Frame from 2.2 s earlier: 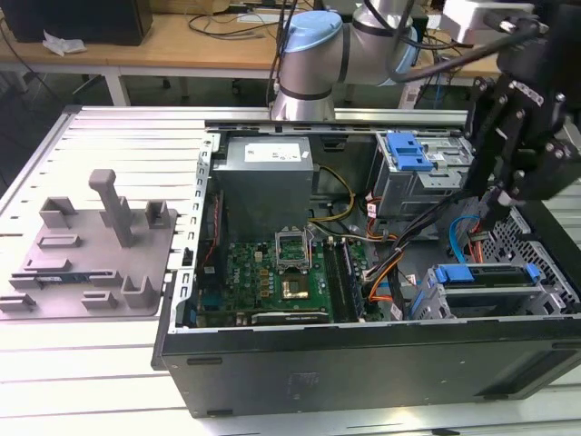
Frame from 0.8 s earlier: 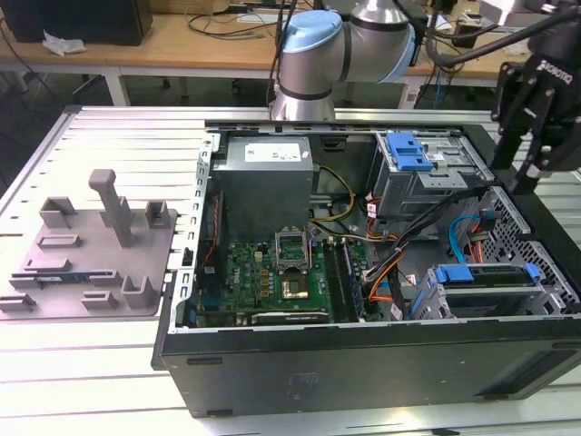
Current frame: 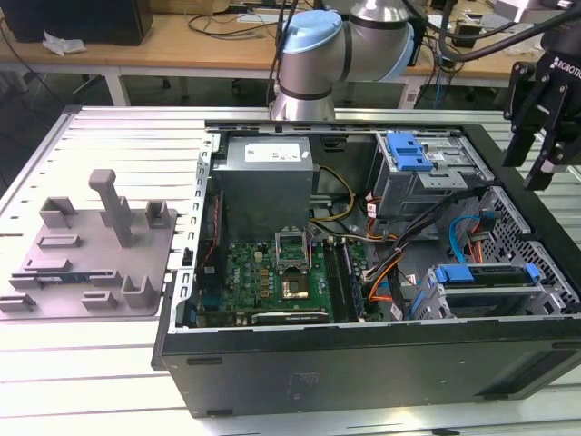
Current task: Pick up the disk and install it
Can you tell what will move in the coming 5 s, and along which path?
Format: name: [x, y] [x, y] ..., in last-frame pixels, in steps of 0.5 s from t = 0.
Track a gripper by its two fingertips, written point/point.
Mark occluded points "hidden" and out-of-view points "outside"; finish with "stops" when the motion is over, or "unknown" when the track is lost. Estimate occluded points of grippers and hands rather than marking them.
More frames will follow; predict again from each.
gripper: [514, 164]/[535, 184] [518, 166]/[538, 186] [531, 174]/[552, 193] [518, 183]/[536, 202] [513, 187]/[532, 203] [507, 186]/[526, 201] [505, 192]/[515, 199] [500, 195]/[507, 202] [494, 198]/[500, 205] [490, 198]/[496, 205] [491, 203]/[498, 209]

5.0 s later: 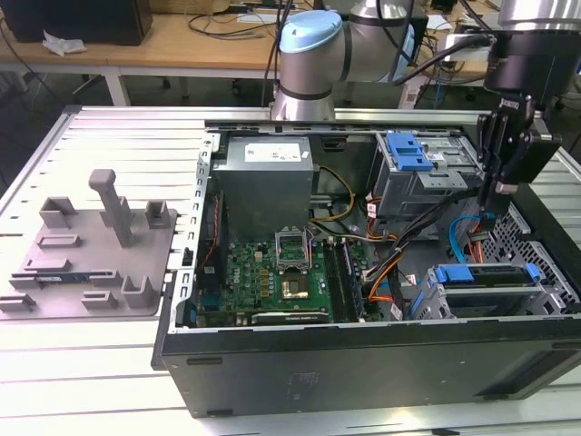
gripper: [491, 203]/[498, 209] [491, 207]/[498, 214] [490, 211]/[497, 217] [487, 205]/[494, 211] [487, 206]/[494, 211] [487, 209]/[494, 214] [488, 211]/[496, 215] [490, 213]/[493, 215] [491, 213]/[493, 215] [496, 213]/[498, 215] [498, 216]/[501, 218]

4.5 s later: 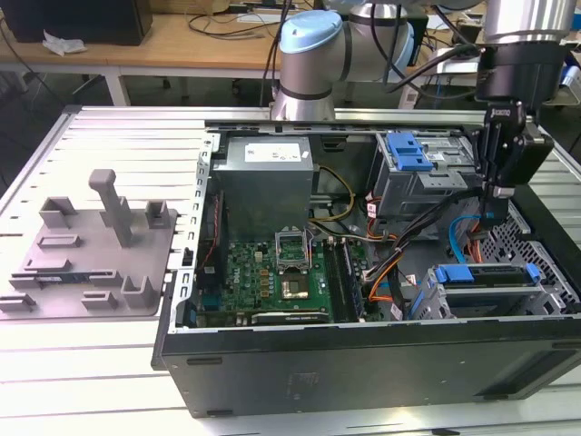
black SATA power connector with red and orange wires: [479, 233] [483, 234] [489, 237] [497, 242] [497, 244] [498, 246] [500, 247] [502, 249] [503, 251] stops
gripper: [496, 213]/[498, 215] [498, 216]/[501, 218] [500, 224]/[502, 226] [506, 234]/[509, 236] [505, 237]/[508, 241] [505, 240]/[508, 244] [509, 242]/[511, 245] [511, 241]/[513, 245] [512, 244]/[514, 248] stops

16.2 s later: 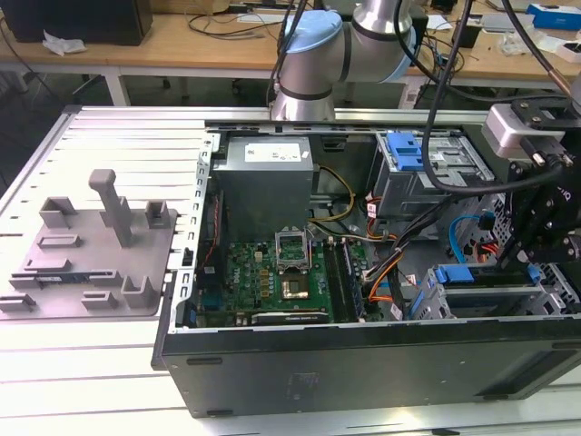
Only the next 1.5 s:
gripper: [512, 260]/[514, 265] [511, 261]/[513, 266] [510, 262]/[512, 267] [516, 238]/[529, 262]

